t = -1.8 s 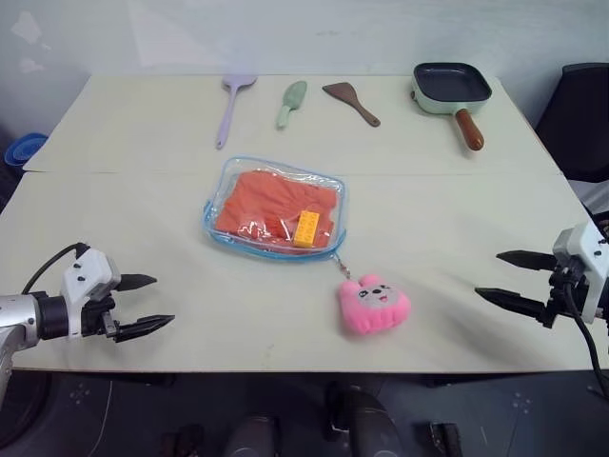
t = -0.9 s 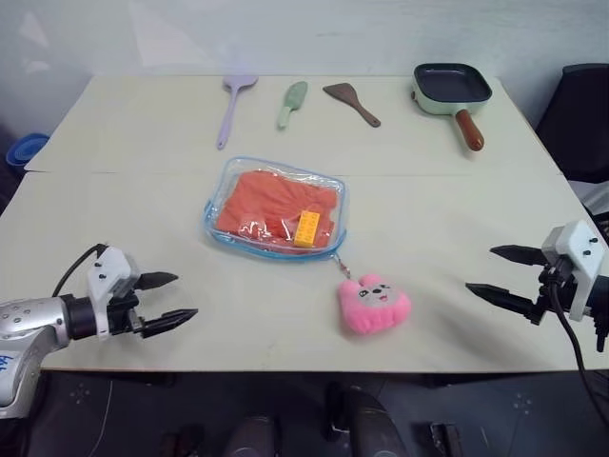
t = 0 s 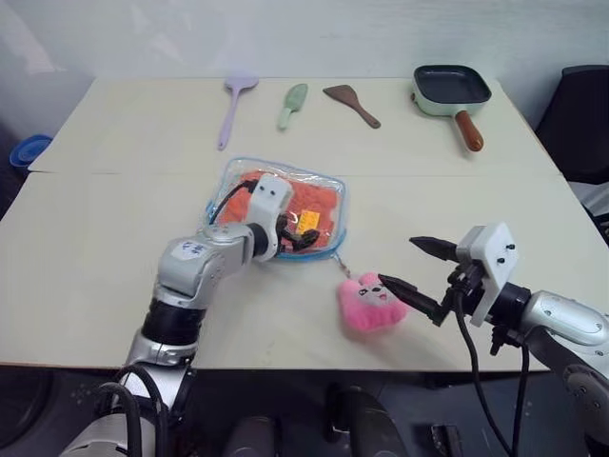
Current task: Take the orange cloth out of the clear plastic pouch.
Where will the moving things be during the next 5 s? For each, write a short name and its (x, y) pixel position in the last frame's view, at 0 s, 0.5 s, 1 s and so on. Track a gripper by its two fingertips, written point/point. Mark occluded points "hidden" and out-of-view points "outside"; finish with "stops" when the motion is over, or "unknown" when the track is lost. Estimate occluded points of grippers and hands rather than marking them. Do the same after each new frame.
yellow toy brick: (306, 228) (305, 227) (233, 207) (107, 237) (70, 273) (70, 274) hidden (70, 274) stops
clear plastic pouch with blue trim: (278, 209) (278, 209) (278, 209) (278, 209) (278, 209) (278, 209) (278, 209) (278, 215) (282, 227) stops
orange cloth: (277, 209) (277, 209) (277, 209) (277, 209) (277, 209) (277, 209) (278, 209) (276, 216) (282, 226) stops
left gripper: (300, 219)/(320, 233) (300, 221)/(316, 230) (234, 202)/(247, 208) (114, 230)/(127, 236) (70, 235)/(101, 249) (187, 210)/(202, 256) (211, 222)/(219, 242) (225, 244)/(229, 250) (237, 264)/(240, 269) (289, 245)/(283, 275) (351, 276)/(346, 309)
right gripper: (409, 239)/(378, 275) (406, 234)/(374, 272) (384, 229)/(357, 273) (354, 229)/(337, 278) (358, 234)/(344, 281) (383, 239)/(364, 283) (392, 238)/(368, 280) (395, 240)/(369, 283) (396, 248)/(371, 290) (406, 258)/(381, 299) (428, 270)/(399, 311)

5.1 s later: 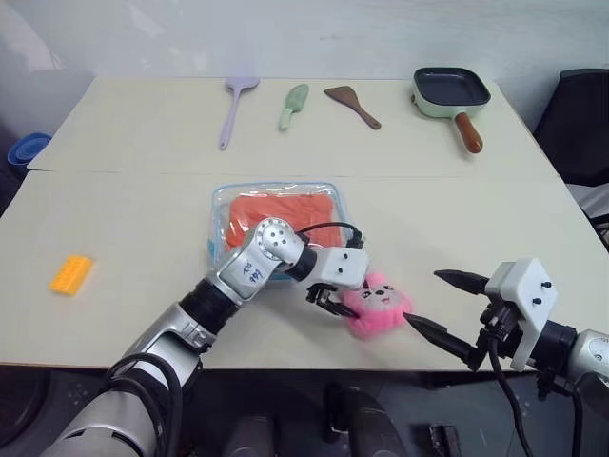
clear plastic pouch with blue trim: (283, 229) (284, 229) (282, 228) (281, 224) (293, 223) (324, 230) (321, 238) (322, 238) (327, 237) (336, 236) (345, 235)
orange cloth: (284, 230) (285, 229) (283, 228) (281, 225) (292, 224) (322, 232) (319, 239) (320, 239) (324, 238) (334, 238) (343, 236)
pink plush keychain: (376, 307) (354, 298) (344, 291) (341, 289) (291, 286) (205, 267) (220, 267) (221, 267) (223, 267) (235, 269) (255, 273)
left gripper: (364, 286)/(360, 317) (337, 286)/(335, 299) (325, 284)/(324, 293) (323, 283)/(322, 292) (271, 278)/(270, 286) (186, 269)/(189, 278) (209, 261)/(218, 283) (246, 240)/(246, 281) (272, 241)/(268, 271) (295, 241)/(295, 253) (312, 241)/(314, 249)
right gripper: (433, 272)/(402, 313) (390, 226)/(373, 270) (354, 227)/(352, 261) (340, 246)/(342, 256) (355, 252)/(357, 257) (387, 262)/(390, 270) (385, 266)/(385, 290) (386, 264)/(374, 308) (393, 261)/(374, 305) (392, 261)/(372, 305) (365, 250)/(354, 281)

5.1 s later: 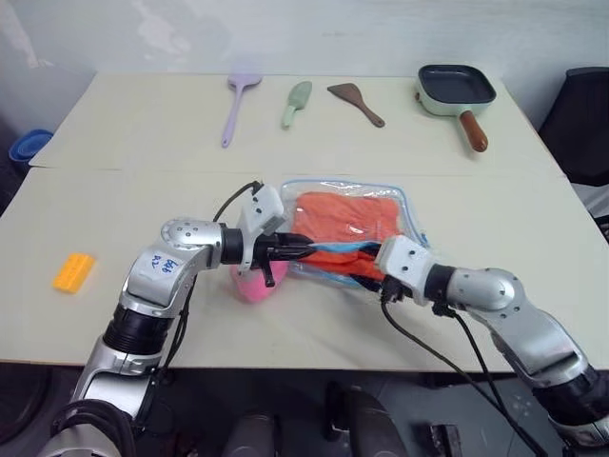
clear plastic pouch with blue trim: (347, 234) (348, 233) (344, 231) (342, 231) (359, 239) (362, 277) (360, 268) (360, 266) (362, 265) (366, 264) (366, 270)
orange cloth: (344, 235) (344, 234) (341, 233) (338, 232) (362, 245) (356, 282) (354, 261) (356, 257) (360, 258) (367, 260) (377, 287)
pink plush keychain: (259, 273) (257, 273) (255, 274) (255, 274) (262, 277) (258, 304) (259, 304) (260, 304) (262, 303) (265, 301) (279, 303)
left gripper: (315, 242)/(317, 249) (319, 242)/(322, 250) (320, 243)/(323, 251) (321, 244)/(324, 251) (319, 230)/(322, 237) (325, 205)/(329, 211) (329, 234)/(334, 264) (333, 248)/(339, 284) (341, 249)/(345, 276) (351, 240)/(354, 247) (338, 233)/(339, 239)
right gripper: (359, 248)/(349, 275) (350, 251)/(333, 278) (341, 253)/(325, 274) (325, 262)/(324, 268) (354, 279)/(353, 285) (362, 319)/(363, 327) (347, 288)/(348, 294) (344, 282)/(345, 288) (345, 283)/(346, 289) (346, 284)/(347, 290) (376, 328)/(377, 336)

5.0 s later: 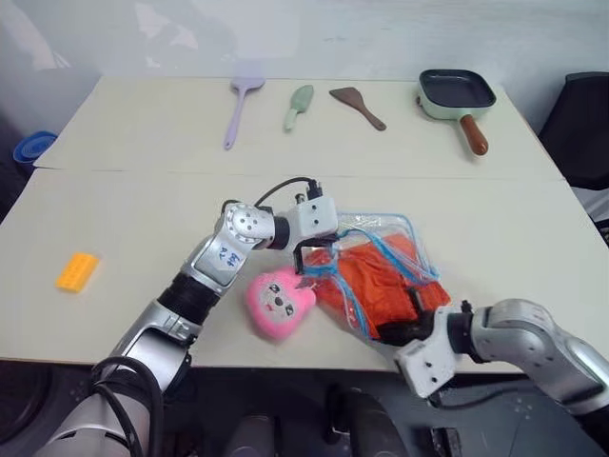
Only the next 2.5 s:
clear plastic pouch with blue trim: (366, 270) (360, 246) (348, 227) (358, 265) (355, 268) (343, 242)
orange cloth: (377, 287) (400, 288) (469, 279) (519, 250) stops
pink plush keychain: (279, 303) (286, 298) (285, 294) (273, 310) (267, 315) (267, 315)
left gripper: (338, 233)/(339, 239) (322, 221)/(323, 227) (306, 213)/(307, 219) (330, 256)/(329, 261) (325, 230)/(323, 260) (259, 190)/(265, 228)
right gripper: (376, 328)/(377, 336) (426, 318)/(428, 327) (503, 309)/(505, 316) (498, 286)/(495, 290) (509, 271)/(477, 288) (604, 267)/(580, 298)

